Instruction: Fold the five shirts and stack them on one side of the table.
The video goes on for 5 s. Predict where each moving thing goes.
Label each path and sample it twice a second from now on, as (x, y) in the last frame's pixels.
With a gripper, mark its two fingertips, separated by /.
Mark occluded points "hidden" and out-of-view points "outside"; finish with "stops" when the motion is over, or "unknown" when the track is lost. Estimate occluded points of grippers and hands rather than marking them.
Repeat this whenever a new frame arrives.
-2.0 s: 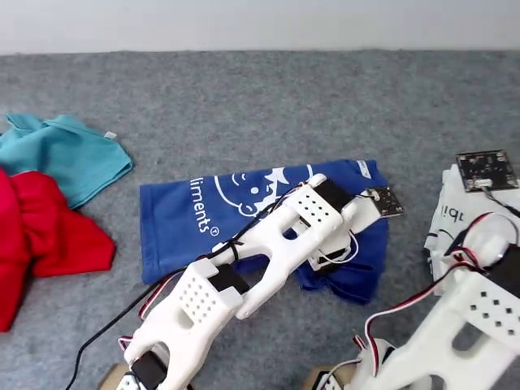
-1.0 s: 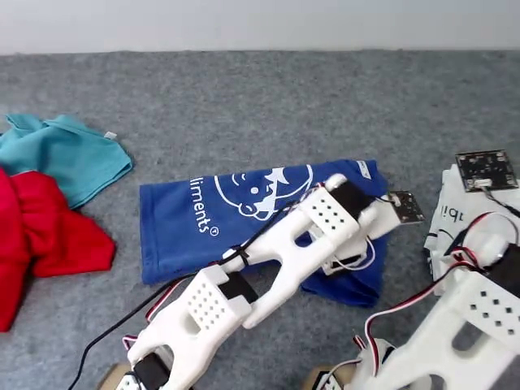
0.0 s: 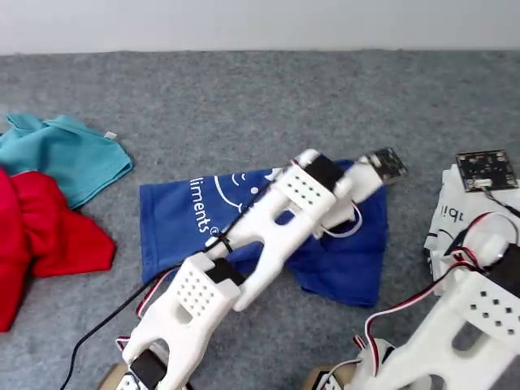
left gripper: (327, 237)/(318, 230) (301, 221)/(292, 215) (317, 222)/(308, 216) (304, 219)/(295, 213) (281, 217)/(272, 212) (288, 230)/(279, 225) (278, 242)/(270, 236) (306, 232)/(297, 226) (341, 228)/(332, 221) (357, 235)/(348, 228) (357, 222)/(349, 214)

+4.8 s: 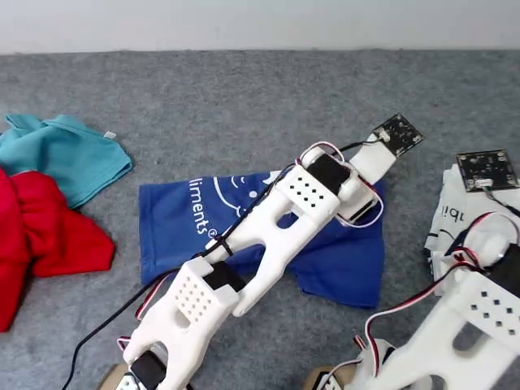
left gripper: (357, 223)/(349, 215) (357, 220)/(349, 213) (338, 225)/(330, 218) (309, 228)/(300, 222) (305, 214)/(296, 209) (290, 233)/(281, 227) (298, 225)/(289, 219) (337, 266)/(323, 255) (349, 312)/(339, 289) (347, 292)/(341, 283) (348, 247)/(343, 241)
right gripper: (461, 275)/(473, 275) (461, 275)/(473, 275) (461, 275)/(473, 275) (461, 275)/(473, 275) (461, 275)/(472, 275) (459, 277)/(470, 277) (457, 280)/(468, 280) (457, 280)/(468, 280) (456, 280)/(468, 280) (454, 284)/(465, 284) (453, 284)/(465, 284)

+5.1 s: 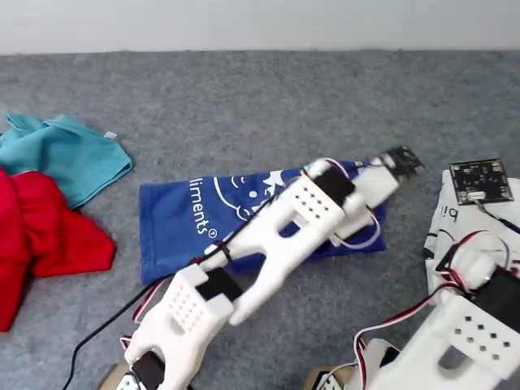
left gripper: (349, 237)/(343, 232) (318, 213)/(313, 208) (309, 205)/(295, 199) (305, 217)/(291, 212) (309, 230)/(298, 224) (317, 233)/(306, 227) (305, 223)/(293, 216) (292, 213)/(280, 206) (243, 201)/(224, 196) (169, 225)/(141, 222) (165, 254)/(133, 250)

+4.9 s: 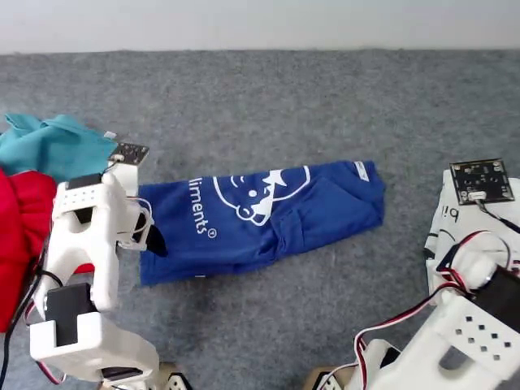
blue printed T-shirt: (258, 219) (258, 219) (255, 219) (265, 215) (288, 213) (310, 211) stops
left gripper: (165, 256)/(133, 252) (163, 248)/(134, 245) (153, 240)/(146, 239) (185, 217)/(178, 215) (261, 208)/(254, 205) (336, 199)/(330, 194) (353, 185)/(340, 177) (318, 188)/(305, 182) (292, 191)/(279, 185) (272, 193)/(258, 187) (198, 187)/(184, 184)
right gripper: (453, 284)/(465, 284) (453, 284)/(465, 284) (453, 284)/(465, 284) (453, 284)/(465, 284) (450, 288)/(461, 288) (447, 291)/(458, 291) (447, 291)/(458, 291) (447, 291)/(458, 291) (438, 288)/(450, 287) (428, 284)/(439, 282) (371, 267)/(382, 264)

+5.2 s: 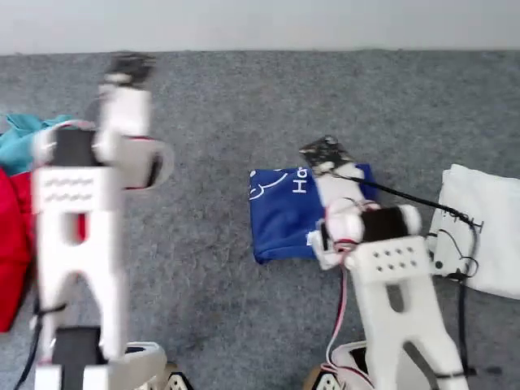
blue printed T-shirt: (314, 214) (314, 214) (314, 215) (314, 215) (314, 214) (314, 214) (314, 214) (315, 211) (320, 201) stops
left gripper: (154, 183)/(140, 181) (62, 223)/(48, 229) (54, 225)/(41, 231) (54, 225)/(41, 231) (54, 225)/(41, 231) (55, 226)/(41, 231) (58, 230)/(44, 236) (62, 235)/(48, 241) stops
right gripper: (336, 258)/(347, 253) (275, 258)/(284, 252) (271, 236)/(280, 229) (266, 192)/(275, 186) (284, 179)/(295, 174) (336, 176)/(354, 171) (341, 178)/(360, 172) (347, 175)/(356, 171) (359, 162)/(368, 157) (355, 160)/(370, 154) (349, 157)/(364, 149)

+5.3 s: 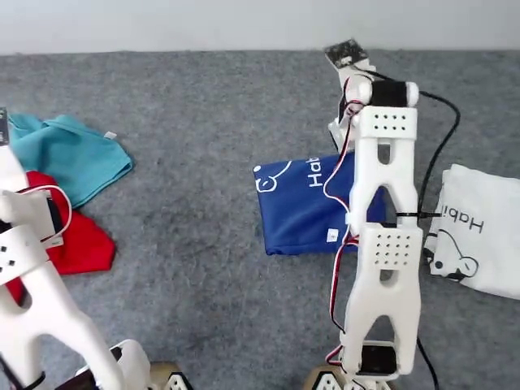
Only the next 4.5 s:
right gripper: (344, 154)/(360, 146) (350, 157)/(364, 150) (350, 170)/(369, 163) (342, 201)/(369, 192) (347, 212)/(359, 204) (364, 185)/(367, 177) (357, 163)/(370, 159) (344, 144)/(370, 146) (322, 175)/(354, 179) (315, 195)/(344, 200)

